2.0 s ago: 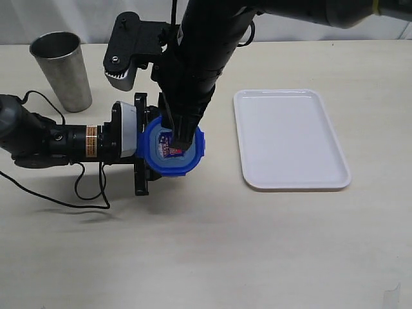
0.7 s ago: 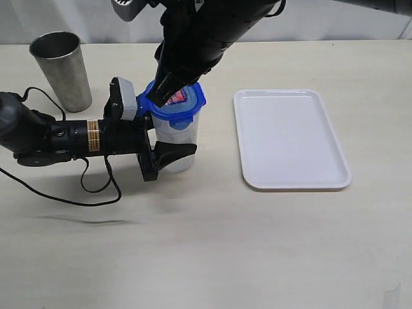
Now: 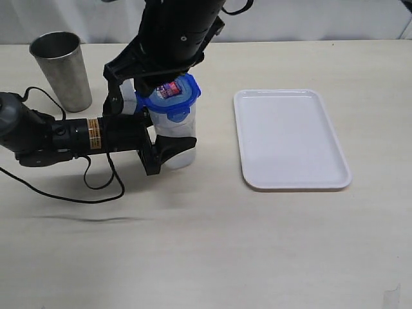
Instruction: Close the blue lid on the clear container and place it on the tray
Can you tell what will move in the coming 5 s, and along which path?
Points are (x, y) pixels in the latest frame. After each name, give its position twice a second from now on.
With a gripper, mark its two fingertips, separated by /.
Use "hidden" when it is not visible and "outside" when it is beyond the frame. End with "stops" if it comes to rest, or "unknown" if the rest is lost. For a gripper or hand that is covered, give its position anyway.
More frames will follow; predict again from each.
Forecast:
clear plastic container: (174, 129) (174, 132) (178, 130) (183, 130) stops
blue snap lid: (168, 95) (171, 96) (192, 101) (201, 102) (204, 101) (203, 100) (200, 98) (198, 96) (202, 98) (194, 95) (194, 95)
left gripper: (196, 141)/(187, 111) (195, 143)/(189, 111) (193, 151)/(190, 118) (198, 151)/(193, 118) (200, 150)/(194, 117) (199, 149)/(193, 116) stops
right gripper: (141, 95)/(147, 95) (173, 95)/(180, 96) (203, 100)/(212, 101) (194, 90)/(200, 91) (184, 94)/(190, 94) (173, 106)/(179, 106) (163, 104)/(168, 103) (160, 100)/(166, 100) (176, 104)/(182, 104) (152, 95)/(158, 93) (149, 101)/(156, 102)

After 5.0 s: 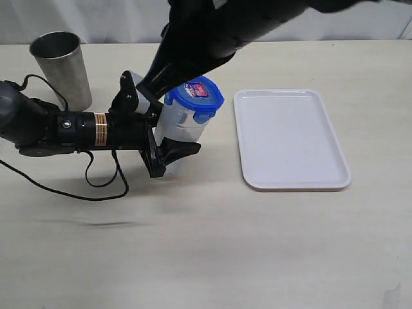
clear plastic container: (182, 128) (182, 128) (182, 128) (182, 128) (182, 128) (182, 128) (182, 128) (182, 128) (182, 127) (185, 125) (190, 119)
blue snap lid: (194, 95) (194, 95) (194, 95) (194, 95) (194, 95) (194, 95) (194, 95) (194, 95) (194, 94) (197, 91) (202, 85)
left gripper: (201, 147)/(194, 115) (201, 147)/(194, 115) (201, 147)/(194, 115) (201, 147)/(194, 115) (201, 147)/(194, 115) (201, 147)/(194, 115) (201, 147)/(194, 115) (201, 147)/(194, 115) (202, 146)/(194, 114) (205, 143)/(197, 111) (213, 136)/(202, 105)
right gripper: (149, 101)/(156, 102) outside outside outside outside outside (402, 154)/(406, 151) outside outside outside outside

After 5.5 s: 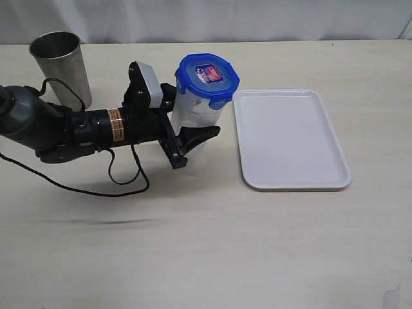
clear plastic container: (196, 114) (208, 115) (220, 116) (229, 119) (243, 111) (267, 115) (300, 103) (311, 96) (306, 104) (305, 115) (302, 121)
blue snap lid: (207, 78) (227, 96) (246, 115) (259, 136) (275, 143) (304, 133) (332, 85) (328, 55) (319, 64) (320, 77) (315, 84)
left gripper: (220, 129)/(207, 98) (220, 131)/(221, 98) (221, 133)/(235, 98) (221, 136)/(248, 101) (233, 131)/(263, 100) (259, 135)/(282, 100) (315, 123)/(311, 90) (340, 111)/(319, 83) (334, 117)/(313, 89) (331, 127)/(312, 99) (328, 134)/(308, 104)

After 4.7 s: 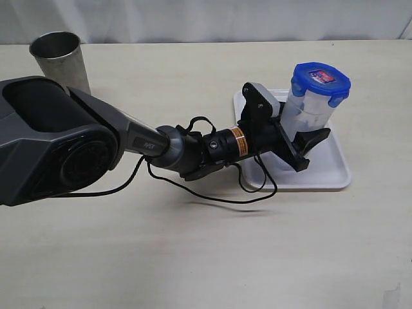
blue snap lid: (321, 82) (312, 86) stops
left gripper: (330, 131)/(312, 103) (327, 136)/(306, 105) (326, 143)/(307, 100) (323, 149)/(307, 101) (308, 148)/(290, 103) (290, 144)/(271, 106) (272, 141)/(251, 108) (225, 123)/(194, 90) (170, 101)/(129, 66) (132, 81)/(84, 43) (77, 69)/(44, 36)

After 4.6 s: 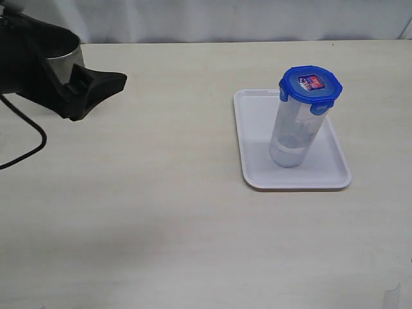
left gripper: (127, 77)/(79, 39) (65, 67)/(35, 36) (15, 59)/(0, 33) outside outside outside outside outside outside outside outside

